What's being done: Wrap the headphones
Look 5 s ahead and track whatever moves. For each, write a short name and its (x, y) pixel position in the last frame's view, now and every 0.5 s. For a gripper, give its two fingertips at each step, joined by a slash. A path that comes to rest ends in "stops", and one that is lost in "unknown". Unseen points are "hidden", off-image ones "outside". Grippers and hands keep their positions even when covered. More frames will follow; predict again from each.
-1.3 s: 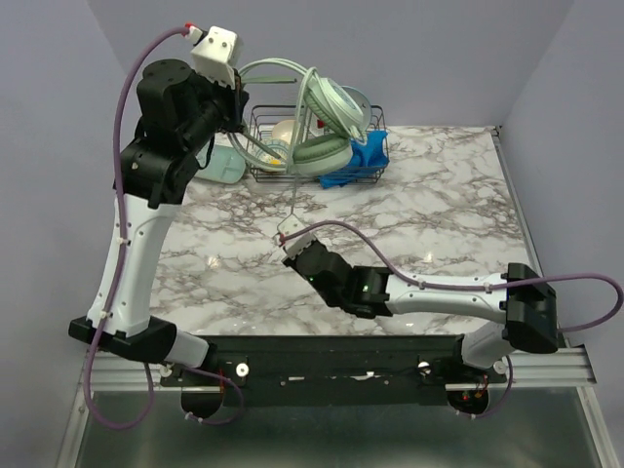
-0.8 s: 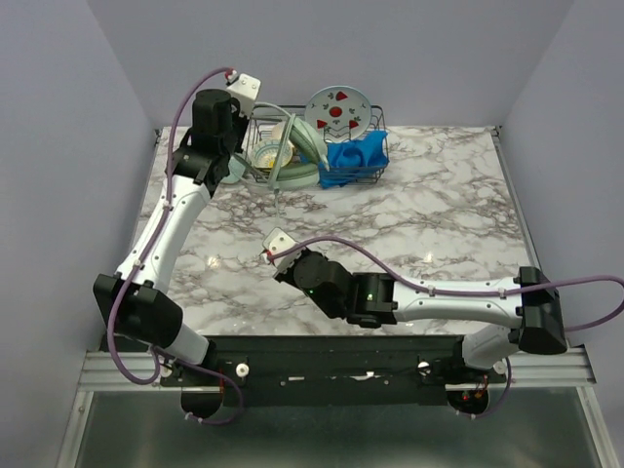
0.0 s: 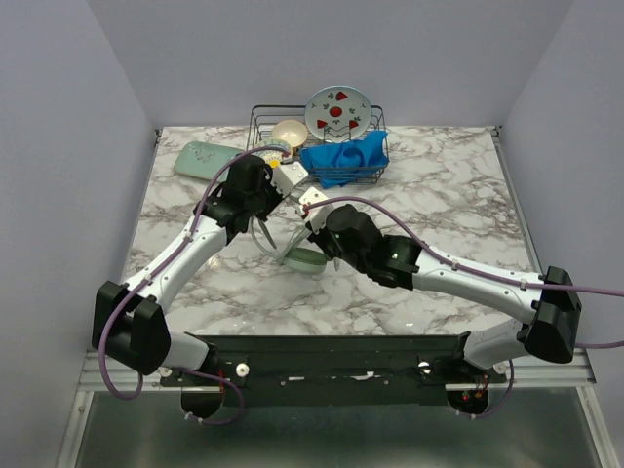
mint green headphones with cable: (294, 243) (295, 251) (293, 258) (291, 262) (287, 261) stops
robot's left gripper: (274, 199)/(274, 199) (275, 223)/(275, 223) (269, 236)/(272, 240) (269, 225)/(280, 236) (282, 223)/(289, 231) (295, 240)/(298, 244) (296, 244)/(298, 246) (295, 242)/(298, 246) (293, 229)/(301, 241) (233, 189)/(259, 202) (168, 205)/(200, 207)
robot's right gripper: (318, 227)/(319, 226) (327, 235)/(327, 235) (330, 241)/(330, 241) (326, 243)/(326, 242) (321, 244)/(322, 244) (320, 245)/(320, 245) (317, 254)/(332, 237) (334, 253)/(353, 233) (338, 244)/(360, 224) (373, 219)/(403, 211) (410, 215)/(444, 218)

